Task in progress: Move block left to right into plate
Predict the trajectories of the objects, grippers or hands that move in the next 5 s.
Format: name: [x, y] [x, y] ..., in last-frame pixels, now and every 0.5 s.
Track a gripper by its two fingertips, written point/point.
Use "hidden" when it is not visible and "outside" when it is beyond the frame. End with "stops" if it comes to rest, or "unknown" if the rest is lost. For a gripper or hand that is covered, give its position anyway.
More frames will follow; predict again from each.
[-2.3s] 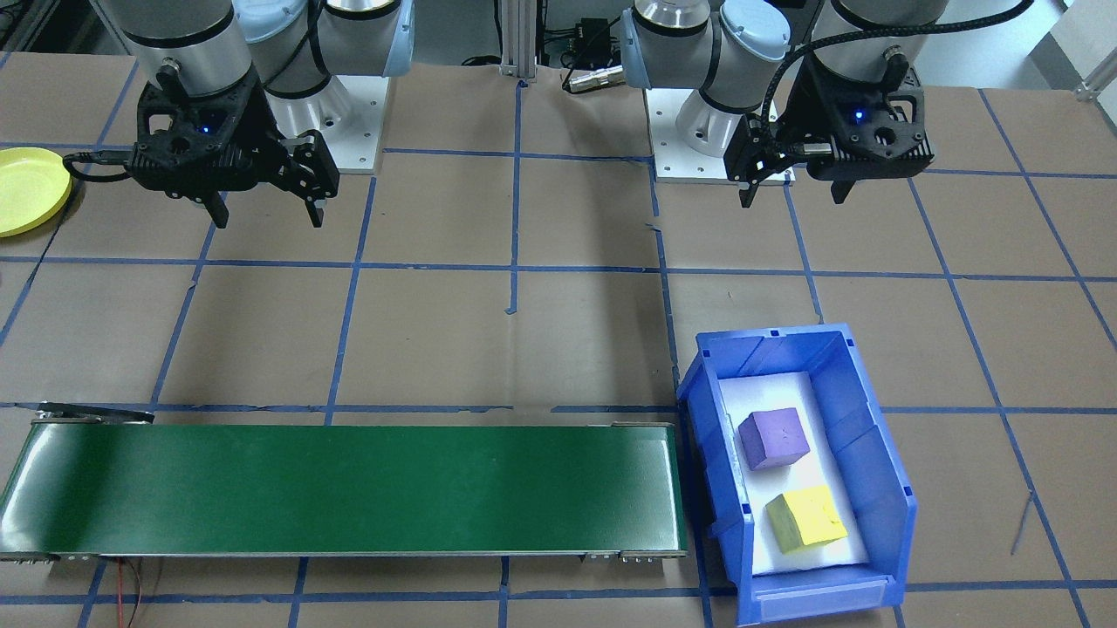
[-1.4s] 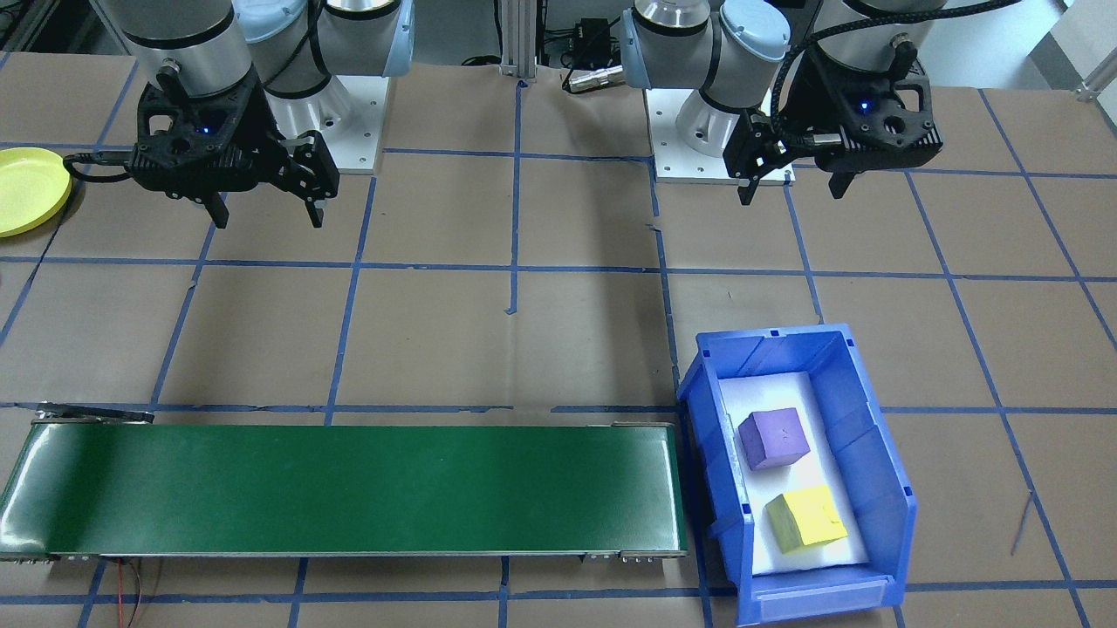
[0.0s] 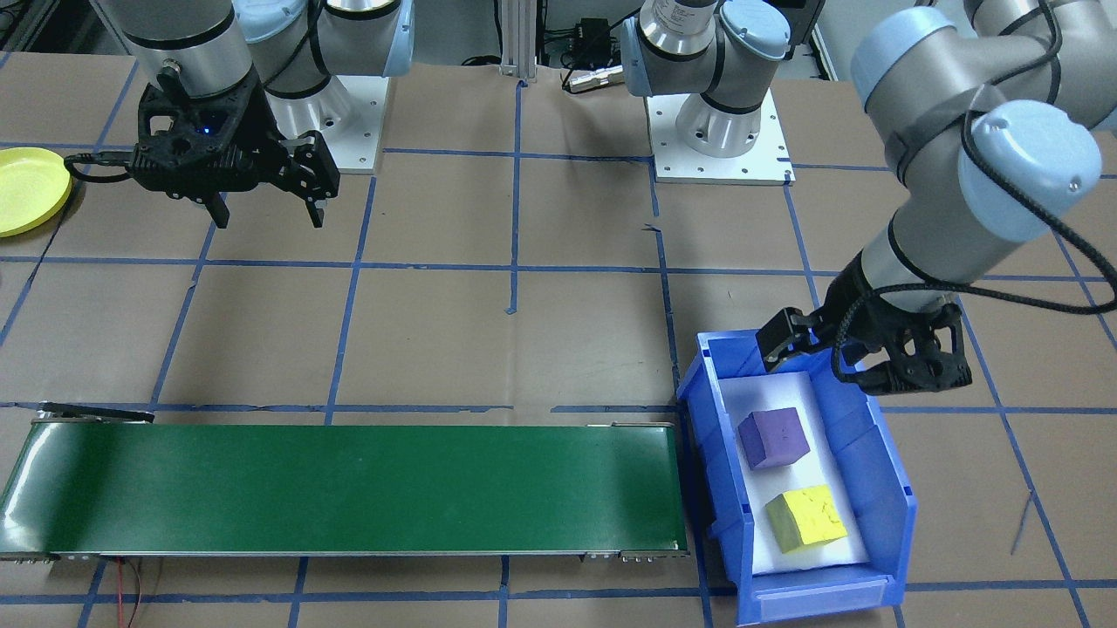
purple block: [773, 438] [773, 438] [777, 432] [782, 426] [778, 419] [726, 410] [680, 427] [635, 453] [595, 471] [567, 471] [540, 471]
left gripper: [222, 227]/[318, 225] [222, 227]/[318, 225] [222, 227]/[318, 226] [223, 227]/[319, 226] [223, 227]/[319, 227] [223, 227]/[319, 227] [223, 227]/[319, 227] [223, 227]/[319, 227] [225, 229]/[321, 228] [230, 239]/[325, 234] [235, 249]/[329, 240]
right gripper: [766, 365]/[850, 379] [765, 420]/[836, 440] [767, 428]/[829, 441] [770, 430]/[822, 436] [766, 430]/[810, 429] [713, 414]/[759, 414] [668, 421]/[717, 422] [627, 435]/[677, 438] [618, 454]/[670, 459] [696, 487]/[750, 490] [773, 520]/[830, 522]

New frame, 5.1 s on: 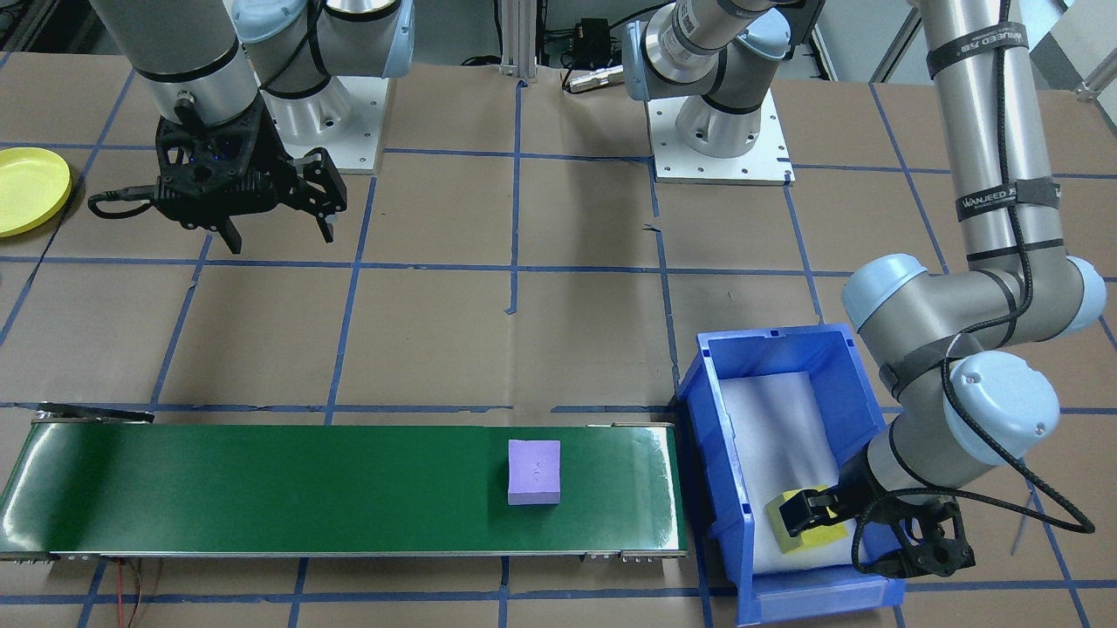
purple block: [534, 471] [506, 472] [478, 472] [449, 473] [419, 473] [389, 473] [361, 473] [338, 472] [318, 472] [299, 471] hidden
yellow block: [806, 520] [792, 489] [777, 458] [709, 443] [636, 450] [625, 466] [608, 474] [585, 473] [562, 473] [540, 473] [504, 473]
left gripper: [236, 251]/[330, 241] [246, 347]/[335, 336] [257, 442]/[341, 430] [263, 493]/[341, 483] [269, 498]/[340, 489] [279, 495]/[345, 488] [291, 491]/[349, 485] [298, 488]/[347, 483] [293, 486]/[336, 483] [288, 483]/[326, 483] outside
right gripper: [789, 527]/[846, 529] [776, 497]/[832, 496] [764, 466]/[818, 464] [693, 449]/[746, 450] [617, 447]/[672, 453] [612, 449]/[671, 456] [638, 417]/[704, 420] [690, 354]/[767, 352] [730, 297]/[816, 294] [769, 240]/[864, 236] [765, 231]/[860, 226]

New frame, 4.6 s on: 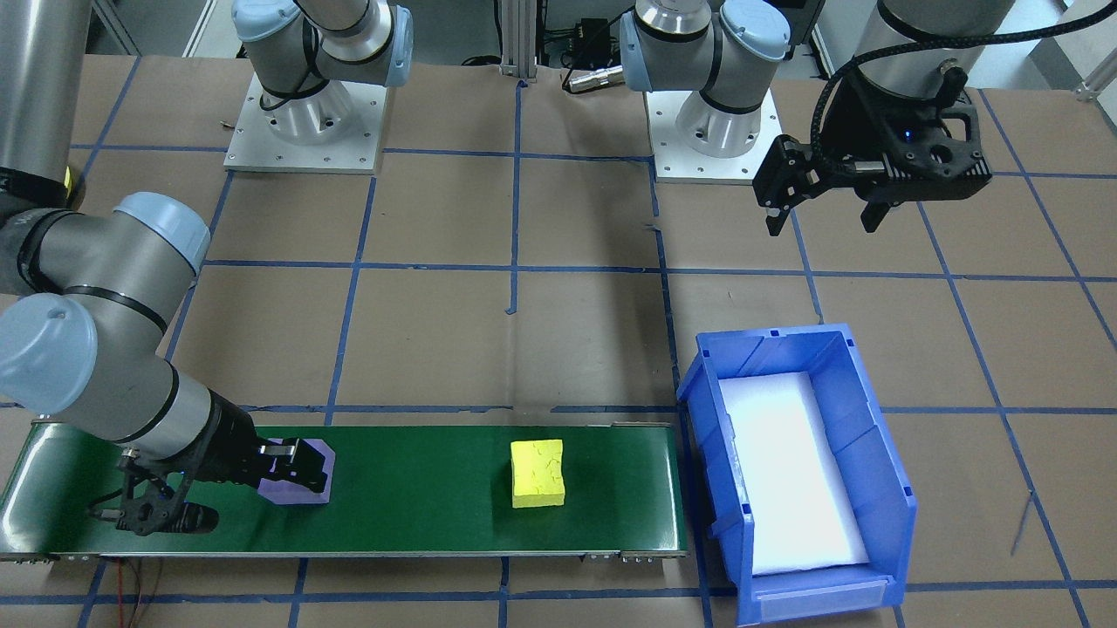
yellow block: [538, 473] [500, 473] [462, 473] [436, 473] [409, 473] [381, 473] [353, 473] [324, 473] [293, 473] [262, 473] [232, 473]
left gripper: [288, 483]/[325, 483] outside outside outside outside outside outside outside outside [58, 448]/[139, 445] [68, 466]/[144, 464]

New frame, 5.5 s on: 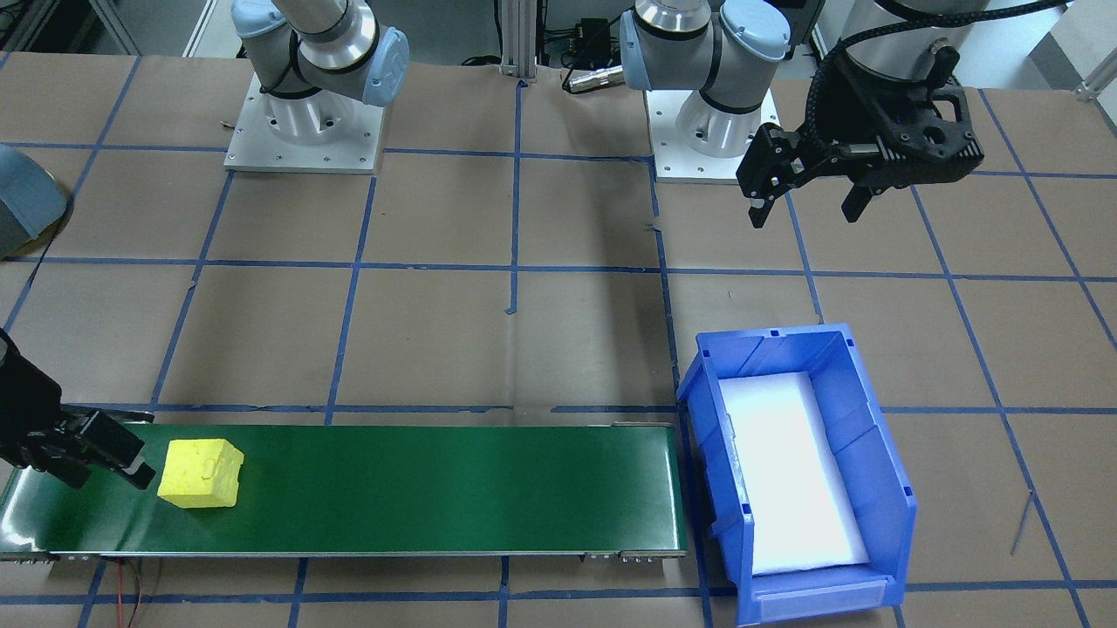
yellow block: [201, 473] [174, 474] [147, 474] [118, 468] hidden hidden hidden hidden [0, 215] hidden hidden
left gripper: [79, 485]/[150, 483] [92, 475]/[162, 475] [105, 466]/[174, 467] [91, 453]/[150, 458] outside outside outside outside outside outside [68, 300]/[157, 300]
right gripper: [756, 227]/[850, 220] [757, 217]/[851, 210] [759, 206]/[852, 199] stops

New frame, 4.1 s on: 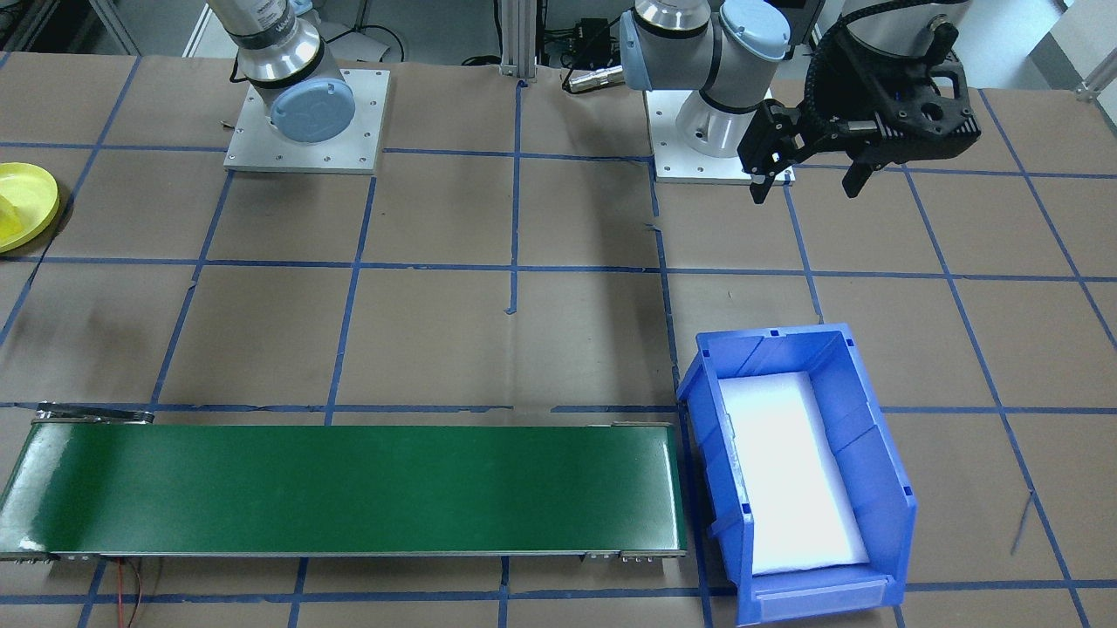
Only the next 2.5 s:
left gripper: outside outside [74, 299]/[163, 299] [155, 277]/[244, 283] [225, 257]/[314, 268] [225, 246]/[314, 260]

